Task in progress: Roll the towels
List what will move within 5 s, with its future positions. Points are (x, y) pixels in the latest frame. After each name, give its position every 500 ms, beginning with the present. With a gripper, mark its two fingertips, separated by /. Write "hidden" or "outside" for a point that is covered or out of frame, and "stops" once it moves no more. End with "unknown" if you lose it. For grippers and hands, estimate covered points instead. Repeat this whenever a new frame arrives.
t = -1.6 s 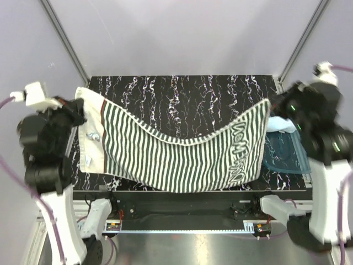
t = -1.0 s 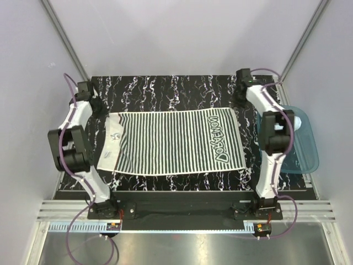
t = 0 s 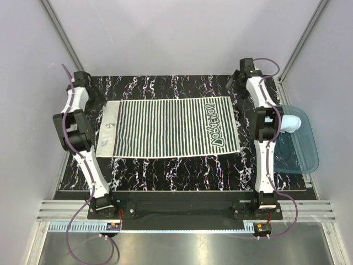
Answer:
robot's left gripper: (91, 113)/(103, 106) (86, 145)/(95, 133) (96, 154)/(102, 143) (98, 157)/(102, 150) (97, 151)/(98, 150) (97, 147)/(97, 147) (96, 139)/(96, 139) (99, 139)/(99, 139) (100, 139)/(100, 139) (97, 139)/(97, 139) (94, 136)/(94, 136)
robot's right gripper: (229, 90)/(240, 97) (236, 87)/(249, 96) (224, 113)/(238, 121) (223, 112)/(236, 119) (224, 111)/(237, 119) (224, 119)/(237, 126) (225, 136)/(237, 143) (230, 148)/(239, 155) (236, 151)/(237, 152) (238, 148)/(238, 148) (243, 137)/(243, 137)

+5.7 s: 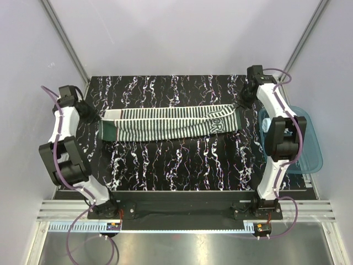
green and white striped towel: (170, 123) (171, 120) (172, 118) (172, 118) (172, 118) (172, 118) (172, 118) (168, 116) (163, 115) (151, 116) (144, 118)
robot's left gripper: (100, 118)/(100, 118) (101, 113)/(101, 113) (100, 110)/(109, 102) (91, 109)/(103, 97) (104, 138)/(118, 129) (107, 138)/(121, 130) (107, 138)/(121, 130) (108, 138)/(122, 130) (109, 136)/(123, 128) (103, 134)/(117, 125) (94, 137)/(109, 126)
robot's right gripper: (236, 109)/(236, 109) (235, 106)/(235, 106) (232, 96)/(244, 105) (232, 100)/(245, 110) (230, 122)/(239, 129) (236, 123)/(243, 129) (238, 124)/(241, 126) (240, 121)/(240, 121) (206, 91)/(206, 91) (159, 91)/(159, 91) (126, 102)/(126, 102)

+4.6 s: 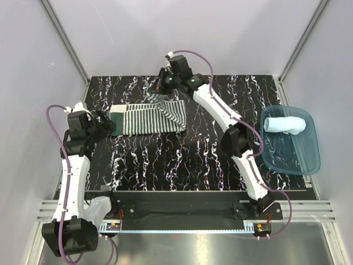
green and white striped towel: (149, 116) (142, 119) (142, 120) (142, 120) (142, 120) (143, 121) (155, 125) (174, 132) (176, 133) (177, 132) (173, 126)
robot's left gripper: (101, 133)/(115, 124) (93, 138)/(108, 127) (92, 139)/(107, 128) (97, 139)/(112, 129) (102, 140)/(116, 131) (102, 140)/(116, 131) (110, 140)/(125, 133) (131, 149)/(145, 144) (140, 151)/(151, 146) (148, 146)/(149, 145) (153, 115)/(153, 115)
robot's right gripper: (149, 92)/(149, 92) (123, 106)/(123, 106) (119, 115)/(130, 120) (173, 97)/(186, 102) (178, 127)/(187, 131) (175, 129)/(179, 131) (187, 138)/(187, 138) (208, 147)/(217, 151) (209, 149)/(218, 152) (210, 150)/(219, 153) (211, 152)/(219, 155)

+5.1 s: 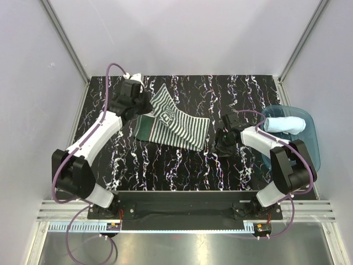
green and white striped towel: (172, 124) (170, 130) (170, 130) (170, 130) (166, 133) (164, 135) (165, 135) stops
robot's left gripper: (151, 108)/(151, 108) (133, 135)/(139, 133) (119, 135)/(135, 129) (147, 135)/(164, 135) (155, 139)/(171, 140) (169, 146)/(185, 152) (177, 157)/(191, 164) (183, 156)/(194, 162) (180, 158)/(189, 163) (182, 156)/(182, 156) (186, 159)/(186, 159)
robot's right gripper: (211, 152)/(219, 155) (212, 154)/(220, 157) (204, 150)/(213, 153) (199, 145)/(204, 147) (188, 159)/(195, 162) (210, 143)/(228, 149) (218, 150)/(235, 157) (217, 151)/(235, 158) (218, 152)/(235, 159) (218, 152)/(235, 160) (214, 146)/(231, 153)

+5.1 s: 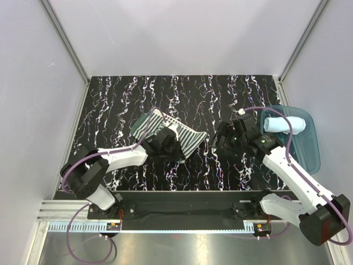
green and white striped towel: (168, 135) (165, 135) (163, 133) (162, 131) (162, 130) (162, 130) (163, 130) (166, 134) (170, 137) stops
robot's left gripper: (185, 158)/(185, 158) (178, 158)/(178, 158) (176, 157)/(176, 157) (173, 155)/(173, 155) (156, 145)/(166, 142) (164, 145)/(176, 149) (168, 151)/(173, 152) (175, 154)/(176, 154) (185, 163)/(186, 162) stops
robot's right gripper: (209, 145)/(225, 152) (193, 140)/(196, 142) (184, 141)/(185, 142) (185, 136)/(185, 137) (185, 136)/(185, 136) (185, 136)/(185, 136) (185, 136)/(185, 136) (187, 136)/(189, 137) (191, 124)/(201, 128) (201, 144)/(212, 149) (192, 149)/(198, 153)

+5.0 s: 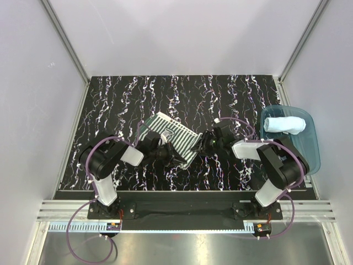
robot's left gripper: (186, 163)/(187, 162) (177, 156)/(187, 152) (179, 154)/(192, 161) (186, 161)/(197, 170) (186, 164)/(194, 170) (187, 166)/(189, 168) (184, 164)/(186, 165) (183, 162)/(184, 162) (183, 166)/(184, 164) (183, 163)/(183, 162) (176, 162)/(182, 156)
robot's right gripper: (192, 150)/(196, 152) (193, 146)/(193, 146) (195, 149)/(196, 150) (196, 152)/(197, 152) (195, 152)/(196, 152) (194, 152)/(197, 153) (202, 132)/(215, 137) (203, 130)/(211, 133) (189, 141)/(190, 142) (180, 147)/(181, 148) (178, 147)/(178, 147)

